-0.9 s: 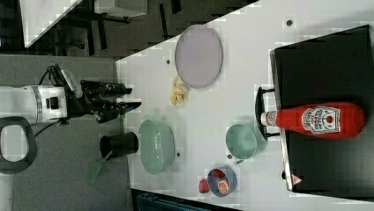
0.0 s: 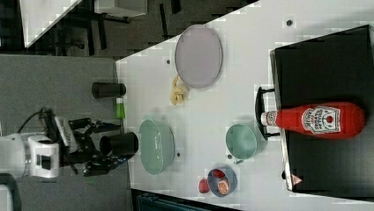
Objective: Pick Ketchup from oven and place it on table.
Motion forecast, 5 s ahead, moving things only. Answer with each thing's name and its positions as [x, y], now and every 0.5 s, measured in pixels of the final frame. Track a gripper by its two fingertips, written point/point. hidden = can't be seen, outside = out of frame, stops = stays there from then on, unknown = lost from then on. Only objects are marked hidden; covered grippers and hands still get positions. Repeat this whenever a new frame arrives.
red ketchup bottle: [316, 120] [316, 120] [314, 121] [313, 123] [311, 124] [281, 119] [228, 114] [204, 114] [212, 114] [219, 114] [225, 112]
black robot gripper: [121, 126]/[131, 157] [207, 110]/[216, 148] [238, 110]/[244, 145] [268, 109]/[272, 141] [299, 109]/[299, 137] [271, 103]/[275, 134] [223, 97]/[232, 129] [200, 99]/[213, 125] [205, 103]/[222, 123] [206, 103]/[225, 119] [189, 90]/[208, 107]

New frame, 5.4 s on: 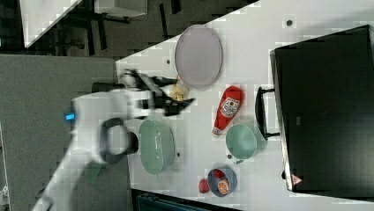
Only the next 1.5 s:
black robot gripper: [177, 80]/[195, 99] [155, 85]/[171, 109] [134, 90]/[146, 118] [122, 92]/[133, 124]

